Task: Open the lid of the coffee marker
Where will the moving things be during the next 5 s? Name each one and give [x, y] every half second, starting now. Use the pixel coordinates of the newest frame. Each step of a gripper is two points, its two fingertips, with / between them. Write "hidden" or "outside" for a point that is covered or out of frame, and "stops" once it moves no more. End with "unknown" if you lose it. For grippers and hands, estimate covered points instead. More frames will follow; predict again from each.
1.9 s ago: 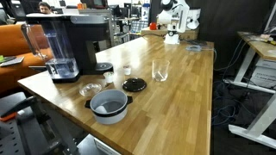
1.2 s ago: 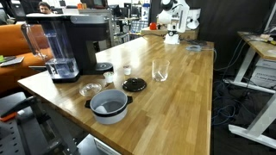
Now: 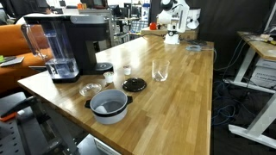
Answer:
gripper: [45, 6]/[42, 10] [48, 3]/[44, 6] outside outside/[69, 0] [79, 2]/[68, 2] outside outside outside outside outside outside

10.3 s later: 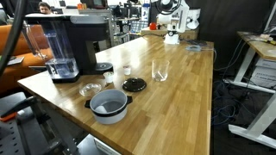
gripper: outside outside [117, 6]/[117, 6] [118, 8]/[118, 8] [118, 9]/[118, 8] [118, 16]/[118, 15] [118, 18]/[118, 18] [118, 19]/[118, 19] [115, 17]/[115, 17] [105, 16]/[105, 16] [101, 14]/[101, 13]

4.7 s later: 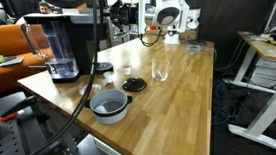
gripper: [101, 15]/[101, 15] [101, 15]/[101, 14] [102, 16]/[102, 16] [102, 20]/[102, 20] [104, 19]/[104, 19] [102, 22]/[102, 22] [102, 22]/[102, 22] [102, 22]/[102, 22] [102, 22]/[102, 22] [105, 24]/[105, 24] [106, 24]/[106, 24]

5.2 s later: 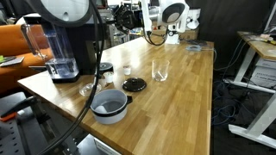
gripper: [106, 24]/[106, 24] [106, 24]/[106, 24] [106, 24]/[106, 24] [108, 27]/[108, 26] [107, 27]/[107, 26] [107, 26]/[107, 26] [107, 26]/[107, 26] [107, 27]/[107, 26] [107, 24]/[107, 24] [112, 25]/[112, 25] [123, 27]/[123, 27]

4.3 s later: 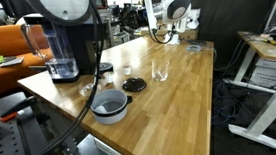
gripper: [111, 26]/[111, 25] [116, 25]/[116, 25] [125, 27]/[125, 27] [125, 27]/[125, 27] [123, 27]/[123, 27] [118, 27]/[118, 27] [116, 27]/[116, 27] [114, 23]/[114, 23] [115, 23]/[115, 23] [114, 24]/[114, 24] [112, 22]/[112, 22]

